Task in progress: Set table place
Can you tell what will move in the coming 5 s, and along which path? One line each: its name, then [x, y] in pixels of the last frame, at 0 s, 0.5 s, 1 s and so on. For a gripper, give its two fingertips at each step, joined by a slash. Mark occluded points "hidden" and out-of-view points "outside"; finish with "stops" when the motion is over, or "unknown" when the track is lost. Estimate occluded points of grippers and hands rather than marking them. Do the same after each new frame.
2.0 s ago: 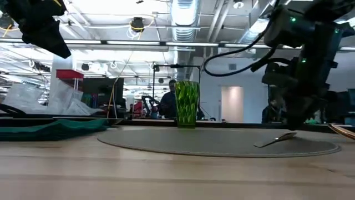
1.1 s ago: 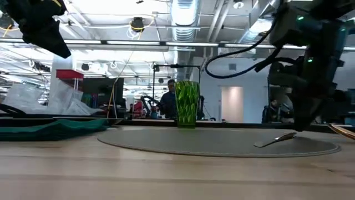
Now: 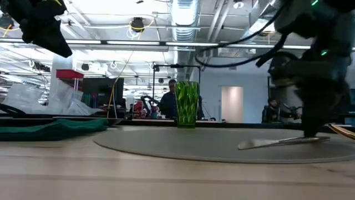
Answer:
round grey placemat: [229, 146] [230, 146] [230, 146] [231, 146] [236, 147] [236, 147] [236, 147] [245, 146] [245, 146] stops
gold table knife: [282, 142] [283, 143] [283, 143] [285, 143] [288, 143] [288, 143] [288, 143] [304, 146] stops
left gripper: [67, 57]/[72, 54] [74, 56]/[81, 49] [119, 78]/[123, 75] [137, 137]/[140, 136] [139, 137]/[143, 136] [139, 137]/[143, 136] [139, 137]/[143, 136] [145, 137]/[149, 136] [145, 137]/[149, 136] [149, 137]/[153, 136] [149, 137]/[153, 136]
right gripper: [306, 138]/[313, 138] [327, 122]/[334, 122] [325, 122]/[332, 122] [326, 121]/[334, 121] [348, 119]/[354, 119] [343, 123]/[354, 123] [328, 126]/[345, 127] [315, 125]/[330, 127] [324, 125]/[341, 130] [309, 126]/[325, 128] [316, 128]/[337, 131]

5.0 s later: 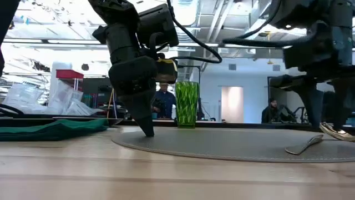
round grey placemat: [248, 146] [250, 146] [249, 145] [250, 145] [251, 146] [257, 146] [260, 146] [262, 146] [263, 146] [265, 146] [267, 146]
gold table knife: [304, 145] [301, 143] [308, 146] [278, 139] [253, 129] [268, 126] [283, 135] [289, 137] [292, 137] [296, 137] [298, 135]
gold spoon with green handle: [345, 136] [346, 136] [347, 136] [347, 136] [346, 135] [349, 134] [350, 133] [351, 133] [351, 133] [352, 133] hidden
left gripper: [149, 137]/[153, 136] [151, 137]/[155, 136] [151, 137]/[155, 136] [152, 137]/[156, 136] [153, 137]/[157, 136] [160, 137]/[164, 135] [162, 137]/[166, 135] [163, 137]/[167, 135] stops
right gripper: [316, 128]/[337, 131] [315, 136]/[334, 141] [310, 139]/[322, 141] [315, 138]/[323, 139] [304, 124]/[309, 124] [314, 117]/[321, 117] [324, 121]/[335, 122] [333, 128]/[343, 129] [341, 135]/[348, 137] [349, 142]/[353, 145] [348, 141]/[353, 143]

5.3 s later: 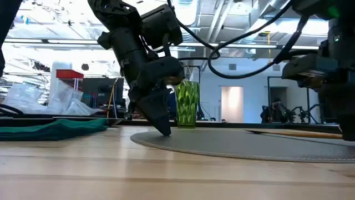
round grey placemat: [267, 146] [267, 146] [267, 146] [267, 146] [272, 146] [277, 147] stops
gold table knife: [300, 134] [302, 134] [302, 136] [302, 137] [306, 137] [310, 137] stops
gold spoon with green handle: hidden hidden [353, 133] [352, 132] [352, 131] [353, 130] [350, 127] [331, 125] [310, 126] [305, 127] [305, 129]
right gripper: [345, 139]/[352, 141] [344, 139]/[351, 140] [343, 138]/[354, 140] outside outside outside outside [314, 127]/[319, 128] [300, 127]/[305, 127] [291, 127]/[296, 127] [292, 128]/[297, 128]

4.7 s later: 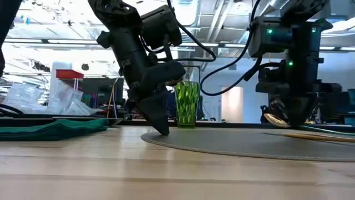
round grey placemat: [276, 146] [276, 146] [276, 146] [246, 144] [200, 144] [188, 144] stops
gold table knife: [310, 137] [310, 137] [310, 137] [289, 137] [255, 136] [247, 136] stops
gold spoon with green handle: [305, 127] [306, 129] [305, 133] [292, 133] [260, 133] [253, 133] stops
left gripper: [165, 136]/[169, 133] [165, 136]/[169, 133] [165, 136]/[169, 133] [146, 134]/[150, 133] [109, 134]/[113, 133] [106, 91]/[109, 89] [102, 89]/[106, 86] [97, 96]/[102, 93] [99, 107]/[105, 104] [99, 113]/[105, 111] [100, 118]/[106, 115]
right gripper: [292, 127]/[297, 127] [292, 129]/[298, 129] [288, 121]/[296, 121] [308, 111]/[313, 111] [306, 108]/[310, 108] [291, 109]/[295, 108] [272, 94]/[275, 95] [251, 76]/[255, 78] [245, 69]/[249, 73] stops

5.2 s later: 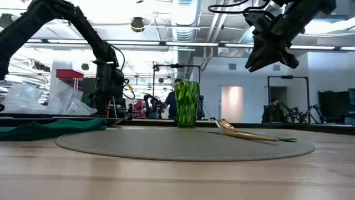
dark green plate: [89, 122] [89, 122] [98, 116] [106, 111] [105, 109] [104, 115] [101, 121] [100, 122] [107, 121] [116, 120] [126, 119]
left gripper: [100, 119]/[107, 117] [98, 121]/[105, 118] [102, 119]/[107, 114] [107, 117]/[110, 111] [108, 115]/[111, 109] [110, 119]/[113, 114] [111, 120]/[115, 116] [102, 116]/[111, 108] [101, 115]/[111, 108] [102, 116]/[112, 111] [103, 118]/[113, 113]

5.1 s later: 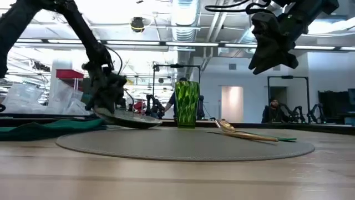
dark green plate: [128, 119] [134, 105] [141, 91] [148, 98] [156, 105] [164, 112] [161, 121] [160, 123] [161, 124] [162, 125] [159, 127]
left gripper: [103, 118]/[113, 113] [104, 105]/[116, 98] [105, 92]/[119, 83] [108, 99]/[123, 90] [111, 106]/[127, 97] [114, 113]/[131, 104] [111, 118]/[132, 109] [110, 120]/[133, 106] [116, 120]/[138, 100] [115, 121]/[130, 105] [100, 127]/[114, 118]
right gripper: [250, 69]/[255, 74] [250, 68]/[255, 74] [250, 68]/[256, 74] [250, 68]/[256, 74] [250, 68]/[256, 74] [250, 68]/[256, 74] [250, 68]/[256, 74] [250, 67]/[256, 73] [252, 69]/[257, 75] [257, 71]/[262, 77] [261, 72]/[266, 78]

